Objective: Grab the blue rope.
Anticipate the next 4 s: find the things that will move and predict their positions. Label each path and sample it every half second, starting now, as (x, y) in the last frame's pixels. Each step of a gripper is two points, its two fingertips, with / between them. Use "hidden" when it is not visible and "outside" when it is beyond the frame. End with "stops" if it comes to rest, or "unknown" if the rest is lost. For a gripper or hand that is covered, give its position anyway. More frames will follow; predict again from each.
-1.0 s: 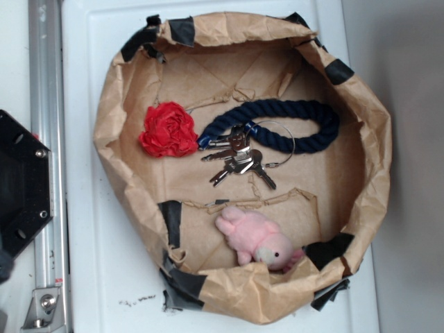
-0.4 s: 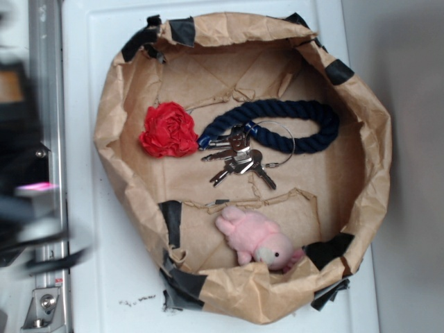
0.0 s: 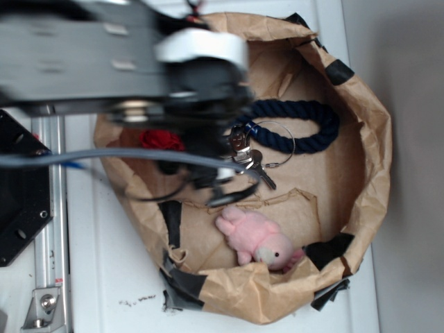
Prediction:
dark blue rope: (279, 125) hidden hidden hidden (279, 125) hidden (264, 128) (267, 124) (246, 139)
metal keys on a ring: (243, 155) (243, 155) (243, 155) (243, 155) (232, 155) (210, 157) stops
pink plush bunny: (257, 239) (257, 239) (257, 239) (257, 239) (256, 239) (255, 238) (261, 230) stops
black robot gripper: (201, 94)/(201, 156) (256, 102)/(256, 164) (293, 104)/(293, 163) (304, 102)/(300, 157) (289, 105)/(284, 155) (265, 110)/(261, 152) (300, 108)/(291, 151) (309, 108)/(301, 142) (271, 125)/(262, 149)

